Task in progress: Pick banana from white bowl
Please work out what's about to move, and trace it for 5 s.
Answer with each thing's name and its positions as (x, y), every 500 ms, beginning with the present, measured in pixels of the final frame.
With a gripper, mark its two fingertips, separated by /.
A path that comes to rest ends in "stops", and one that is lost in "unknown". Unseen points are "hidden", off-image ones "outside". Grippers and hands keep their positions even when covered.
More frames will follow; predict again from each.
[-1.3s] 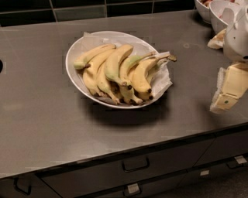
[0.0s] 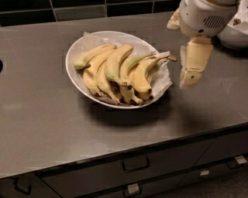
robot gripper: (185, 87)/(169, 27) (171, 82)/(153, 23) (161, 76)/(141, 20) (152, 68)/(124, 18) (143, 60)/(115, 10) (141, 61)/(114, 12) (138, 63)/(116, 19) (134, 64)/(112, 24) (132, 64)/(110, 27) (127, 60)/(110, 31) (126, 59)/(110, 33)

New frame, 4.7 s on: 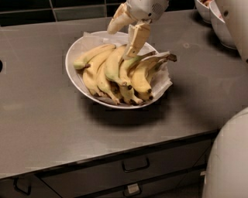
yellow banana with greenish end: (115, 64) (115, 64) (115, 64) (115, 64) (115, 64) (115, 64) (114, 65) (112, 65) (110, 65) (105, 62) (107, 63)
robot gripper: (126, 58)/(110, 32) (126, 59)/(110, 34) (129, 62)/(114, 37) (128, 67)/(112, 42) (126, 69)/(111, 45) (123, 69)/(111, 47) (122, 68)/(110, 49) (121, 66)/(111, 50) (121, 65)/(111, 50) (117, 61)/(109, 46) (119, 61)/(112, 46)

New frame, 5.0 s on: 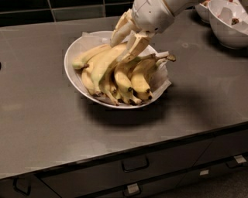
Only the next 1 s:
yellow banana with greenish end: (107, 63) (111, 65) (115, 66)
robot gripper: (119, 61)/(112, 46) (122, 62)/(116, 46) (126, 64)/(120, 46)

